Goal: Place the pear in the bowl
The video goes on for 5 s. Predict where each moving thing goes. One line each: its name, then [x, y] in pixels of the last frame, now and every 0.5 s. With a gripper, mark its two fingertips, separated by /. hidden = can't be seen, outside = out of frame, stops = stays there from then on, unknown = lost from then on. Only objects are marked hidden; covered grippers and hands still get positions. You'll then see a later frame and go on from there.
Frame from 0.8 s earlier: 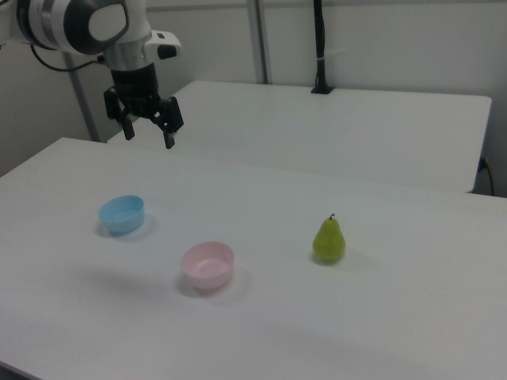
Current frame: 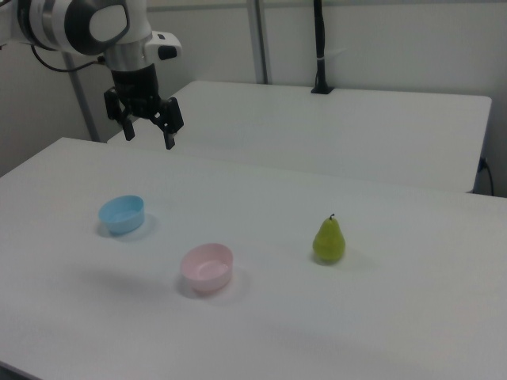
green pear: [329, 241] [329, 241] [329, 241] [329, 241] [329, 241] [329, 241] [326, 236] [318, 223] [310, 210] [257, 179] [193, 144]
gripper: [171, 147]/[135, 140] [180, 149]/[142, 144] [255, 164]/[215, 161] [305, 186]/[266, 183] [338, 222]/[300, 217] [348, 233]/[311, 228] [343, 238]/[321, 236] [343, 238]/[321, 235] [329, 217]/[307, 215] [275, 161]/[252, 159] [210, 139]/[186, 139]

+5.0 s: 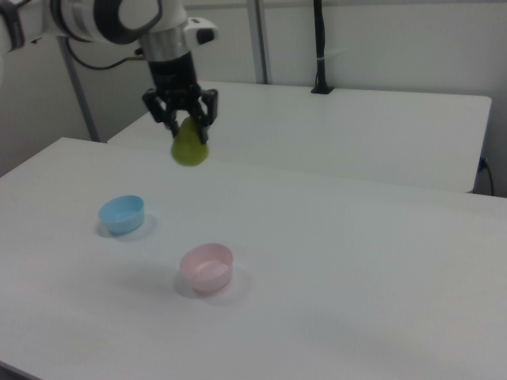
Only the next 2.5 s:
green pear: [189, 142] [196, 181] [204, 221] [208, 247] [209, 255] [210, 263]
gripper: [206, 141]/[182, 140] [194, 180]/[172, 179] [212, 225]/[190, 224] [223, 249]/[201, 250] [230, 254]/[196, 255] [228, 220]/[192, 221]

